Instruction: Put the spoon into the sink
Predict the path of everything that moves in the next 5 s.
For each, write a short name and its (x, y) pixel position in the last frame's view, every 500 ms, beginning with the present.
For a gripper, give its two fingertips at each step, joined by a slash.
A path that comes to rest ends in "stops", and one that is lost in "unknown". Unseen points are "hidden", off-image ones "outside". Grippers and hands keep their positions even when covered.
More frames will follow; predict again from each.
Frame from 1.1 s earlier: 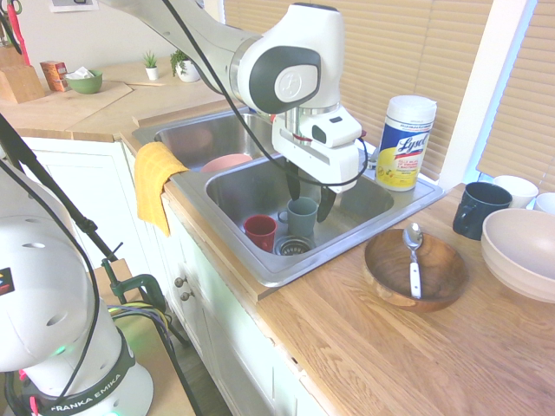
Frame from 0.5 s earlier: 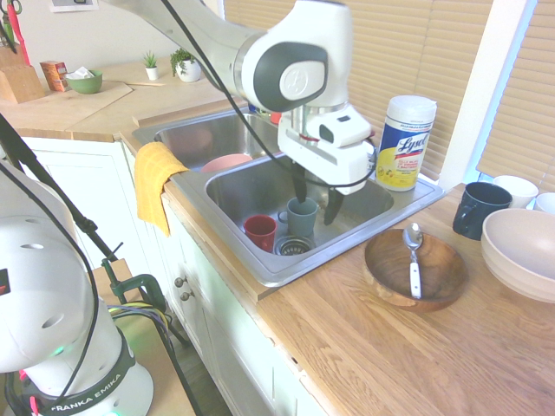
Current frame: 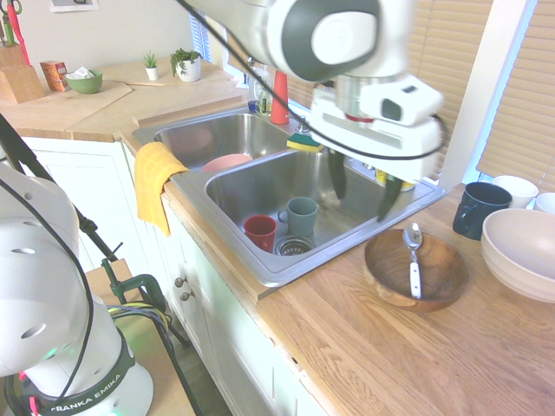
white-handled metal spoon: (414, 260) (414, 260) (414, 260) (414, 260) (414, 260) (414, 260) (418, 259) (423, 253) (403, 228) (332, 202) (304, 200)
gripper: (386, 219)/(349, 199) (447, 251)/(397, 235) (451, 265)/(402, 253) (446, 266)/(398, 255) (440, 273)/(396, 263) (430, 277)/(405, 271) (427, 277)/(418, 275) (428, 276)/(427, 275) (420, 239)/(418, 239) (344, 214)/(343, 214) (307, 202)/(306, 202)

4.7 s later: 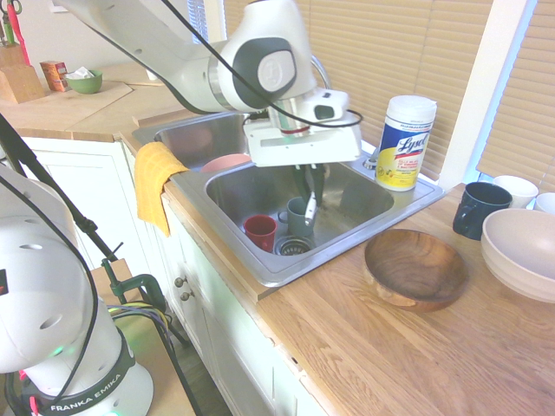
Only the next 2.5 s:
white-handled metal spoon: (312, 197) (299, 202) (307, 216) (316, 230) (323, 231) (326, 231)
gripper: (325, 205)/(324, 205) (306, 207)/(305, 207) (313, 224)/(312, 224) (321, 235)/(321, 235) (329, 242)/(329, 241) (331, 242)/(331, 242)

